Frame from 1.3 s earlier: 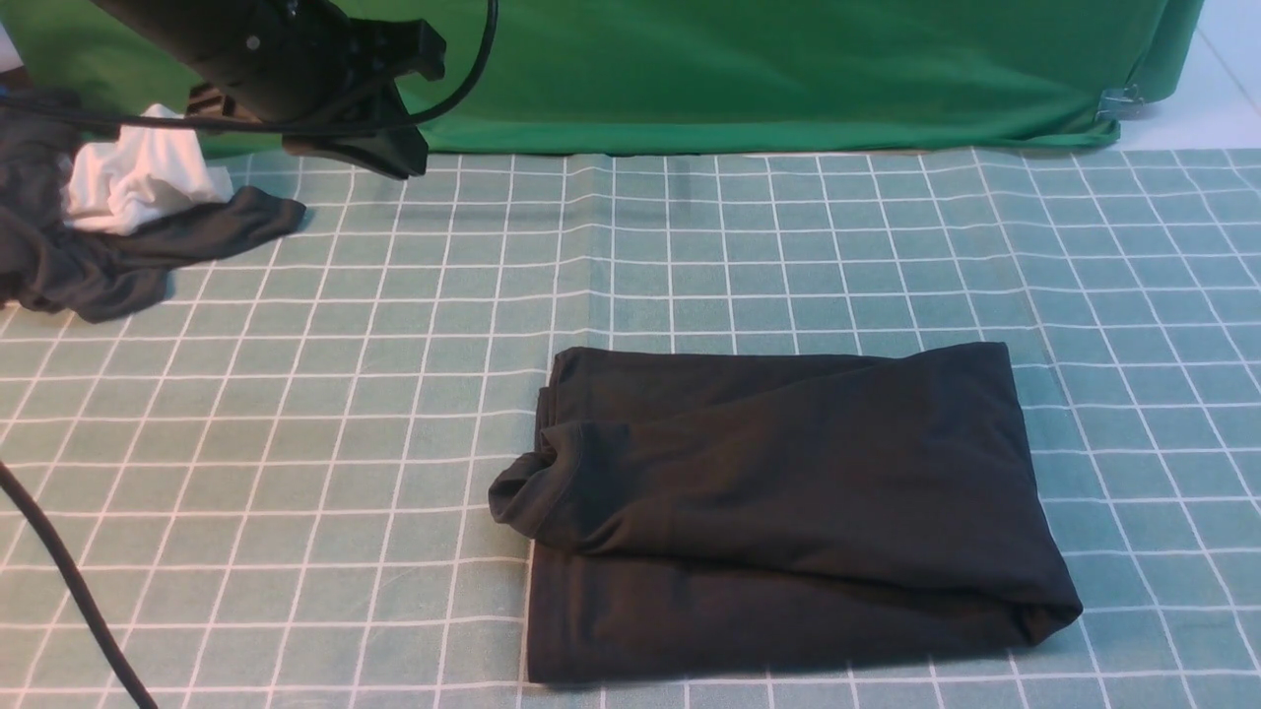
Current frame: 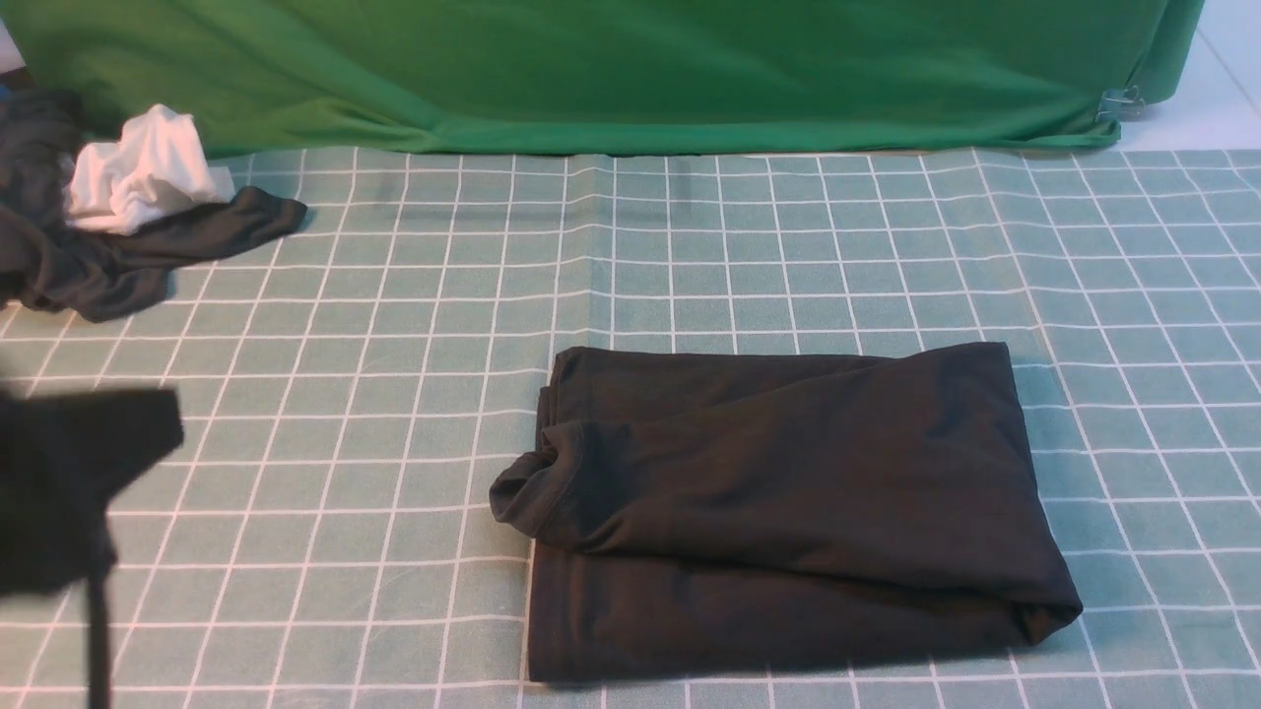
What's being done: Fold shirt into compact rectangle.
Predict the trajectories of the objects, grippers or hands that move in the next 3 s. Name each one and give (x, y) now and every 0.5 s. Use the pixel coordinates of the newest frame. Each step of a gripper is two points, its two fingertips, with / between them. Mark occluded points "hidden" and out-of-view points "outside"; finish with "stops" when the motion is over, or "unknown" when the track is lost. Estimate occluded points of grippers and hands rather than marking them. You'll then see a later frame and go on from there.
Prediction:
robot's left gripper: (158, 409)/(161, 410) (112, 425)/(115, 425) (82, 433)/(85, 433) (93, 601)/(96, 601) stops

